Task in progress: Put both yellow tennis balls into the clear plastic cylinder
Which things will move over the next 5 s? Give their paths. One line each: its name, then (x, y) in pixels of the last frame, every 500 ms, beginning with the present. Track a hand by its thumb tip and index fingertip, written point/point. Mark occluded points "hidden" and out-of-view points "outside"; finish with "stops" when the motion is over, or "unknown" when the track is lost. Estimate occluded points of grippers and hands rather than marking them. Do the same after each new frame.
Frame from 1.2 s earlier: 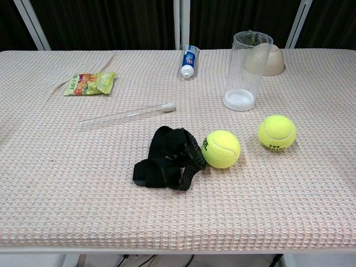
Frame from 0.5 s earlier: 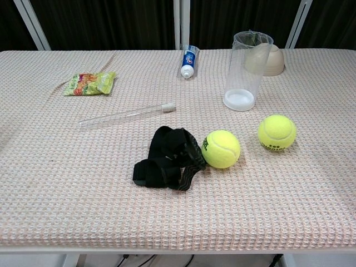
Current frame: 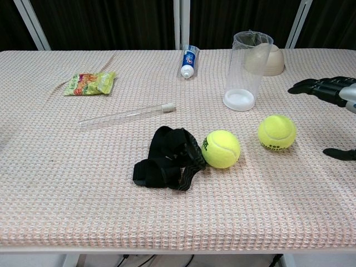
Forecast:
yellow tennis ball: (276, 133) (278, 132) (283, 130) (297, 26) (287, 3) (256, 48) (245, 77) (242, 92) stops
yellow tennis ball: (221, 149) (221, 149) (221, 149) (221, 149) (221, 149) (221, 149) (221, 149) (221, 149) (221, 149) (222, 149) (232, 87)
right robot hand: (324, 151)/(289, 91) (289, 156)/(260, 111) (278, 147)/(261, 123) (285, 49)/(275, 23) (275, 23)/(268, 0) (261, 39)/(249, 0) (249, 67)/(219, 2) (246, 110)/(201, 36) (251, 161)/(208, 114) (233, 166)/(204, 136) (239, 106)/(215, 70)

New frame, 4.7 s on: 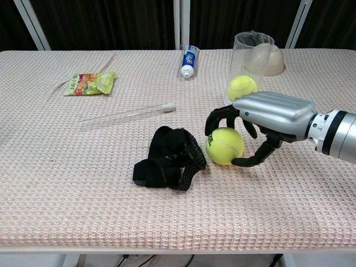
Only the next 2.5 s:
yellow tennis ball: (225, 146) (236, 48) (269, 14) (267, 22) (253, 57) (249, 64)
right robot hand: (233, 162)/(207, 133) (243, 70)/(220, 28) (271, 32)/(254, 5) (268, 39)/(255, 0) (276, 36)/(262, 0) outside

